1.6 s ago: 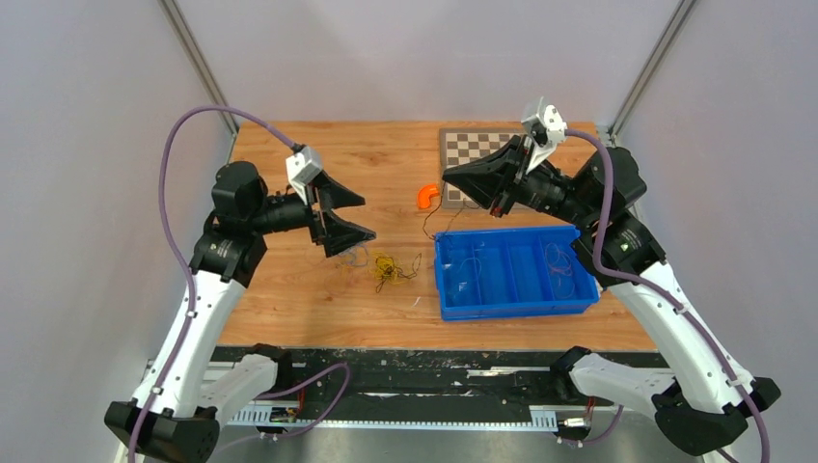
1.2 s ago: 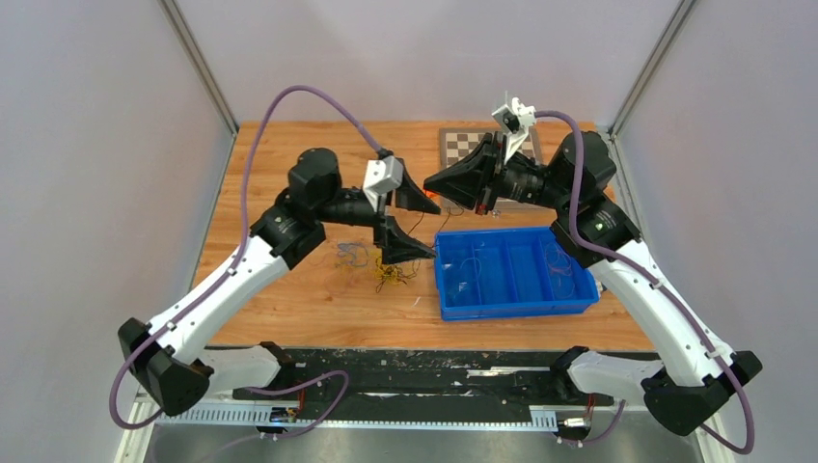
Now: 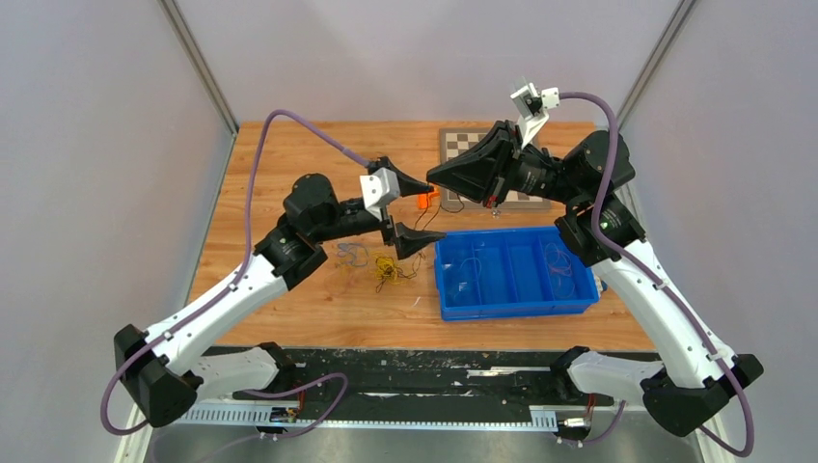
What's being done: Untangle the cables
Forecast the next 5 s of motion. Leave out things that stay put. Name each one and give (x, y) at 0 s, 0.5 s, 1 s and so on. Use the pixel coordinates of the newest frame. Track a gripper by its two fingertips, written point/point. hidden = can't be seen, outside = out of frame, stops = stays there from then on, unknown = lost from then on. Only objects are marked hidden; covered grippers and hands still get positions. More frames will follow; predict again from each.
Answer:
thin brown cable: (435, 220) (447, 207) (428, 201) (412, 218) (417, 228) (417, 228) (420, 224) (425, 217) (431, 221) (437, 240) (456, 239)
robot's left gripper: (435, 190)/(446, 233) (453, 215)/(453, 215) (426, 184)/(426, 184) (445, 171)/(445, 171) (449, 178)/(449, 178) (453, 187)/(453, 187) (456, 186)/(456, 186) (450, 180)/(450, 182) (403, 183)/(415, 203) (439, 218)/(439, 218) (449, 231)/(449, 231)
robot's right gripper: (428, 174)/(428, 173) (441, 161)/(441, 160) (484, 182)/(484, 182) (424, 228)/(425, 227) (439, 224)/(448, 202) (432, 220)/(445, 192) (414, 222)/(422, 200) (431, 202)/(431, 201) (461, 214)/(462, 213) (457, 226)/(458, 225) (461, 230)/(461, 229)

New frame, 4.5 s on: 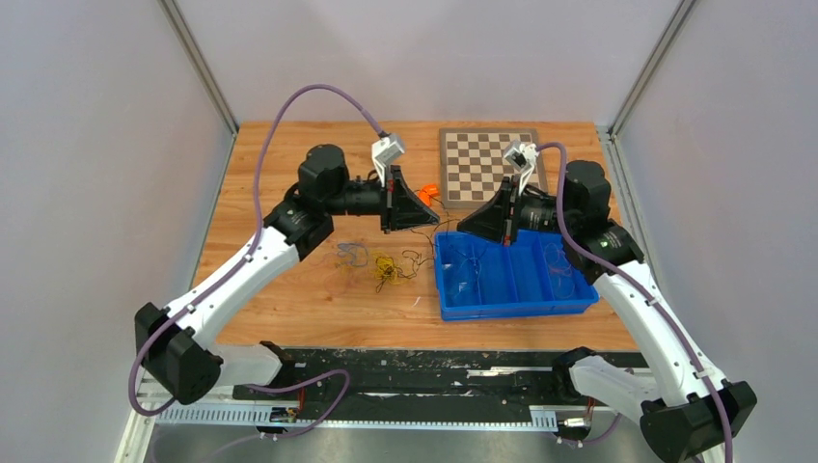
thin brown cable: (437, 240) (456, 239) (453, 252) (461, 259) (447, 262) (437, 252) (440, 238) (439, 230) (437, 227) (439, 217) (444, 204)
robot's left gripper: (439, 219)/(439, 219) (449, 231)/(449, 231) (464, 244)/(464, 244) (473, 253)/(473, 253) (471, 259)/(471, 259) (464, 241)/(464, 241) (467, 230)/(467, 230) (466, 212)/(466, 212) (466, 206)/(466, 206) (458, 207)/(459, 208) (423, 213)/(429, 235)
robot's right gripper: (457, 226)/(458, 225) (460, 230)/(461, 229) (461, 224)/(461, 223) (465, 225)/(469, 217) (466, 228)/(474, 210) (475, 253)/(492, 220) (464, 253)/(482, 232) (462, 236)/(464, 233) (455, 239)/(465, 222) (463, 222)/(463, 221) (499, 201)/(499, 200)

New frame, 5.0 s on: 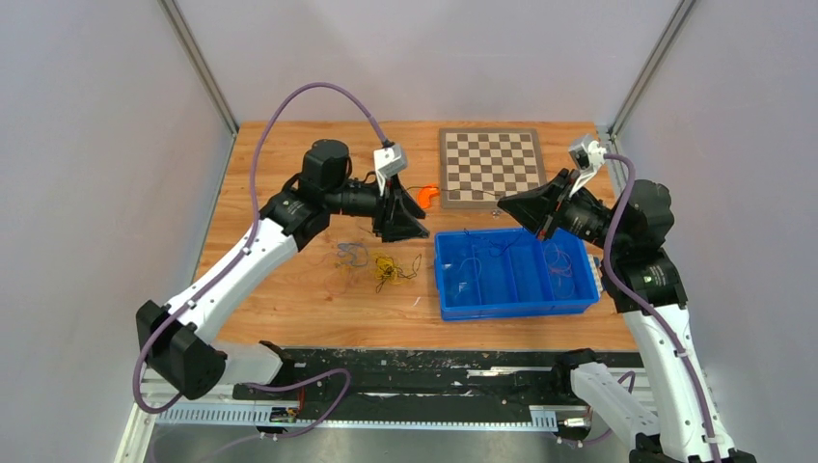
thin brown cable: (441, 205) (489, 218) (508, 230) (504, 232) (500, 234) (498, 233) (495, 237) (488, 232) (471, 240) (450, 242) (450, 242)
robot's left gripper: (425, 215)/(429, 233) (413, 166)/(425, 205) (329, 151)/(356, 174) (415, 172)/(424, 216) (487, 171)/(493, 221) (510, 193)/(517, 235) (511, 195)/(525, 221) (508, 200)/(508, 200) (499, 209)/(499, 209) (481, 193)/(481, 193) (480, 177)/(480, 177)
robot's right gripper: (498, 201)/(499, 201) (501, 205)/(502, 204) (514, 196)/(515, 195) (505, 201)/(506, 200) (495, 209)/(495, 208) (492, 198)/(493, 197) (492, 187)/(493, 187) (501, 192)/(502, 191) (501, 202)/(502, 202) (503, 218)/(504, 218) (498, 236)/(526, 204)

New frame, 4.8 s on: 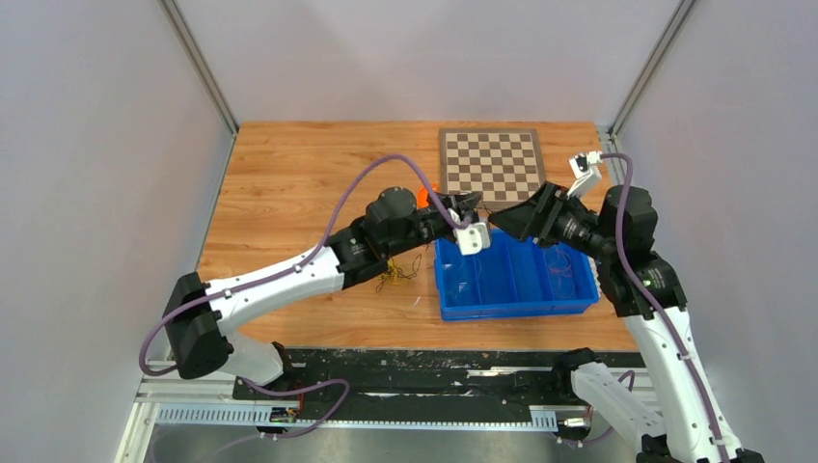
thin brown cable: (450, 240) (450, 246) (445, 287) (454, 297) (463, 296) (482, 268) (495, 235) (504, 249) (516, 240) (522, 235) (525, 246)
robot's left gripper: (479, 193)/(479, 193) (487, 233)/(487, 233) (495, 274)/(495, 274) (504, 270)/(504, 270) (507, 266)/(507, 266) (485, 207)/(488, 241) (441, 200)/(452, 238) (479, 231)/(487, 267) (482, 225)/(490, 261) (502, 230)/(509, 250) (505, 239)/(512, 253)
robot's right gripper: (490, 217)/(506, 218) (508, 276)/(526, 219) (500, 278)/(506, 221) (491, 261)/(494, 229) (491, 232)/(491, 231) (504, 210)/(505, 209) (506, 220)/(507, 219) (508, 223)/(509, 223) (526, 201)/(527, 201) (550, 187)/(551, 187) (549, 204)/(550, 204)

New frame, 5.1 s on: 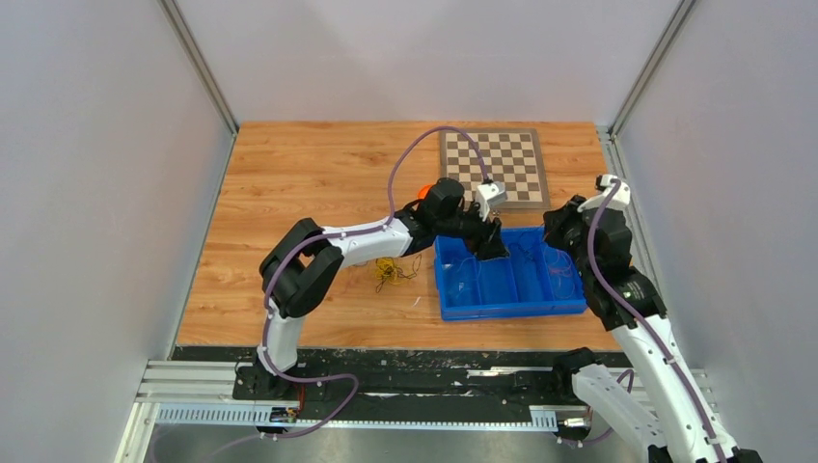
thin brown cable: (525, 256) (526, 272) stops
yellow cable: (386, 267) (386, 267) (386, 267) (386, 267) (386, 267) (386, 267) (386, 267) (386, 267) (386, 267) (386, 267) (375, 236)
thin dark cable: (400, 271) (400, 271) (400, 271) (400, 271) (400, 271) (400, 271) (400, 271) (400, 271) (400, 271) (400, 271) (388, 230)
robot's left gripper: (500, 237)/(509, 253) (473, 223)/(488, 243) (453, 210)/(468, 237) (416, 209)/(435, 229) (398, 217)/(416, 238) (399, 220)/(417, 240) (396, 226)/(414, 245) (379, 225)/(401, 241) (377, 239)/(385, 258) (415, 266)/(413, 290) (415, 241)/(415, 241)
robot's right gripper: (545, 214)/(547, 214) (541, 237)/(542, 238) (528, 235)/(529, 235) (511, 231)/(536, 229) (488, 241)/(507, 232) (476, 270)/(488, 266) (467, 266)/(467, 266) (457, 271)/(460, 270) (444, 265)/(467, 244) (479, 229)/(503, 218) (480, 226)/(503, 208)

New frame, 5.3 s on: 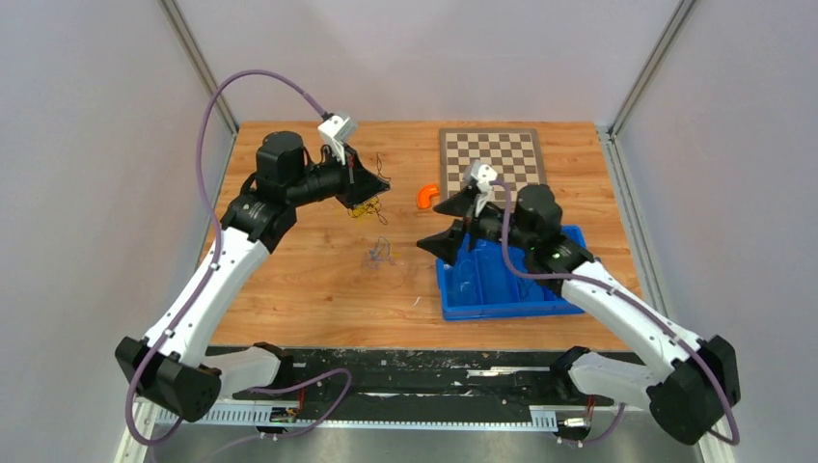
yellow cable: (366, 207) (366, 214) (355, 224) (352, 232) (349, 234) (350, 242) (349, 241) (357, 243) (366, 249) (366, 241) (339, 149)
thin dark cable: (377, 192) (376, 189) (362, 198) (344, 179) (332, 164) (329, 179) (338, 200) (350, 231) (354, 237) (360, 237) (351, 237)
blue cable: (380, 253) (382, 268) (371, 269) (363, 271) (361, 273) (362, 274) (374, 273) (385, 272) stops
robot's left gripper: (389, 185)/(389, 185) (394, 178)/(394, 178) (379, 148)/(379, 148) (332, 57)/(332, 57) (303, 7)/(303, 7) (306, 17)/(306, 17) (319, 153)/(324, 153) (303, 187)/(326, 213) (355, 242)/(358, 270) (359, 257)/(359, 257) (332, 185)/(332, 185)
robot's right gripper: (417, 241)/(434, 208) (359, 220)/(370, 194) (357, 235)/(358, 232) (358, 267)/(359, 264) (351, 265)/(351, 264) (358, 270)/(359, 269) (351, 264)/(351, 263) (363, 262)/(363, 261) (363, 265)/(363, 264) (363, 261)/(363, 260) (381, 238)/(382, 238)

